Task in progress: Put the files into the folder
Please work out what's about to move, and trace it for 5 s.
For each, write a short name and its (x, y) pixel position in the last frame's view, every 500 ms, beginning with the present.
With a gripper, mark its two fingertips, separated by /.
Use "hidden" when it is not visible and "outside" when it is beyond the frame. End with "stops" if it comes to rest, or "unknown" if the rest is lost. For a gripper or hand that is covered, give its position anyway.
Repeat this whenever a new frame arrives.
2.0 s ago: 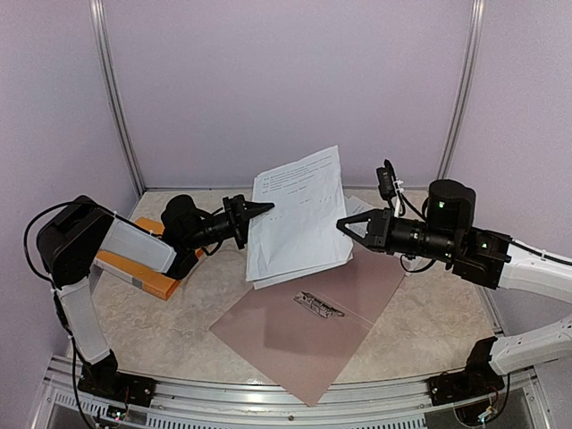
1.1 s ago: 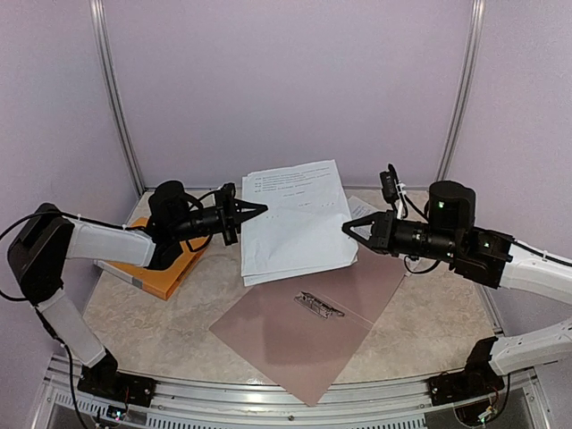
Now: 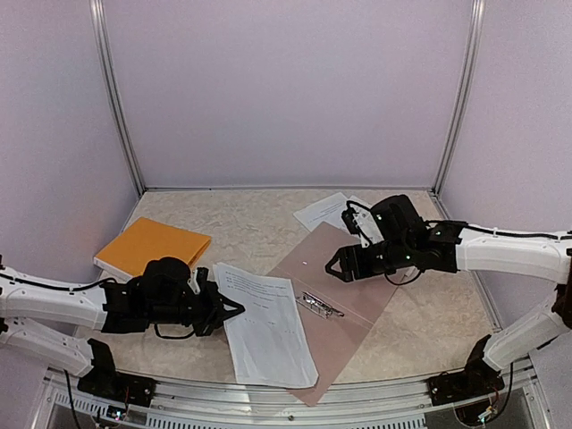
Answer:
stack of white printed papers: (264, 326) (241, 323) (241, 323) (235, 306) (232, 281) (250, 272) (265, 298) (272, 312) (274, 308) stops
robot's left gripper: (243, 308)/(243, 308) (217, 307)/(217, 307) (216, 309)/(216, 309) (212, 289)/(212, 289) (218, 262)/(218, 262) (237, 246)/(237, 246) (234, 298)/(234, 298) (243, 316)/(243, 316) (245, 298)/(245, 298) stops
robot's right gripper: (327, 268)/(347, 264) (311, 312)/(328, 299) (310, 309)/(322, 299) (306, 299)/(317, 295) (297, 294)/(319, 287) (308, 256)/(332, 250) (315, 263)/(338, 257) (318, 270)/(341, 263) stops

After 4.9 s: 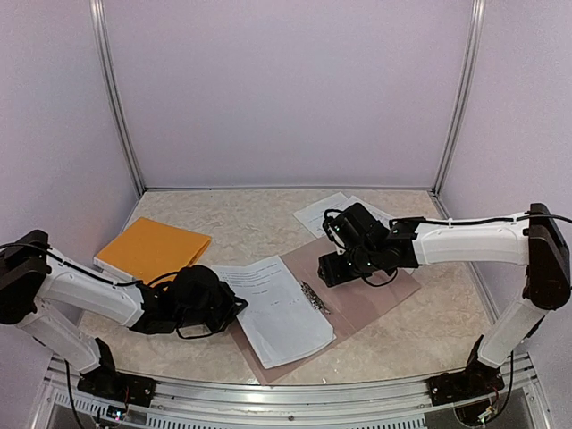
robot's left gripper: (246, 303)/(246, 303) (247, 303)/(247, 303) (248, 307)/(248, 307) (245, 313)/(252, 302) (236, 321)/(249, 304) (230, 330)/(247, 310) (234, 307)/(256, 288) (262, 299)/(283, 285) (269, 304)/(289, 289) (270, 309)/(288, 292) (271, 309)/(288, 291)
robot's right gripper: (319, 273)/(342, 267) (319, 273)/(341, 267) (319, 273)/(341, 267) (318, 275)/(340, 268) (315, 277)/(337, 270) (314, 282)/(336, 275) (315, 290)/(336, 281) (316, 301)/(335, 292) (321, 305)/(340, 298) (325, 309)/(341, 306) (319, 311)/(334, 310)

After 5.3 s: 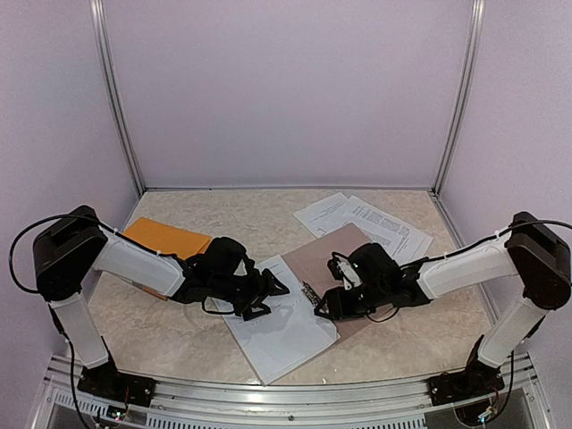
robot's left gripper: (270, 309)/(288, 291) (270, 309)/(288, 291) (270, 309)/(288, 291) (270, 309)/(288, 291) (270, 309)/(287, 291) (269, 309)/(287, 290) (269, 308)/(289, 287) (276, 288)/(298, 266) (288, 245)/(305, 239) (294, 267)/(306, 267) (307, 278)/(314, 278)
robot's right gripper: (316, 311)/(330, 311) (314, 309)/(328, 309) (313, 306)/(327, 307) (306, 294)/(319, 296) (296, 288)/(309, 289) (299, 270)/(314, 269) (318, 284)/(332, 281) (325, 290)/(339, 287) (333, 296)/(347, 293) (336, 300)/(349, 298) (336, 302)/(349, 299)

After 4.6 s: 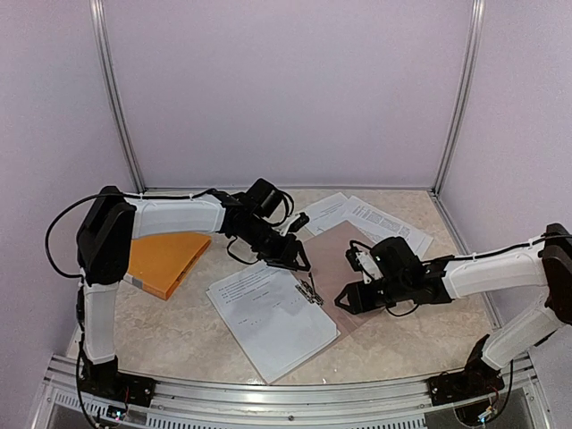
robot's left gripper: (299, 269)/(309, 269) (308, 277)/(315, 278) stops
robot's right gripper: (336, 301)/(349, 298) (336, 302)/(349, 300) (336, 303)/(349, 300) (335, 303)/(348, 301) (334, 305)/(347, 303) (334, 306)/(346, 304) (333, 305)/(345, 302) (317, 302)/(333, 294) (310, 308)/(324, 299) (310, 306)/(322, 299) (311, 303)/(320, 299)

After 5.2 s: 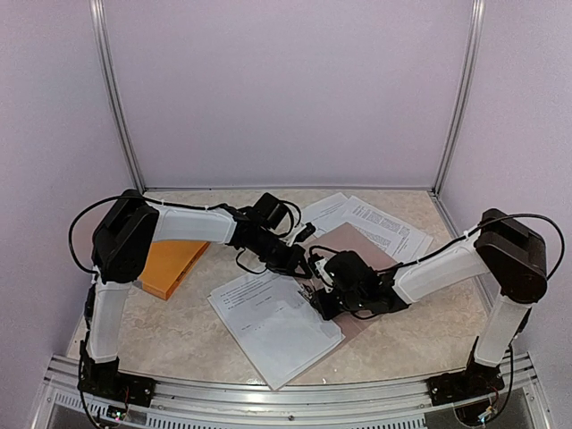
robot's left gripper: (310, 278)/(310, 278) (307, 279)/(307, 280) (304, 281)/(304, 281) (303, 282)/(303, 282) (302, 285)/(302, 285) stops

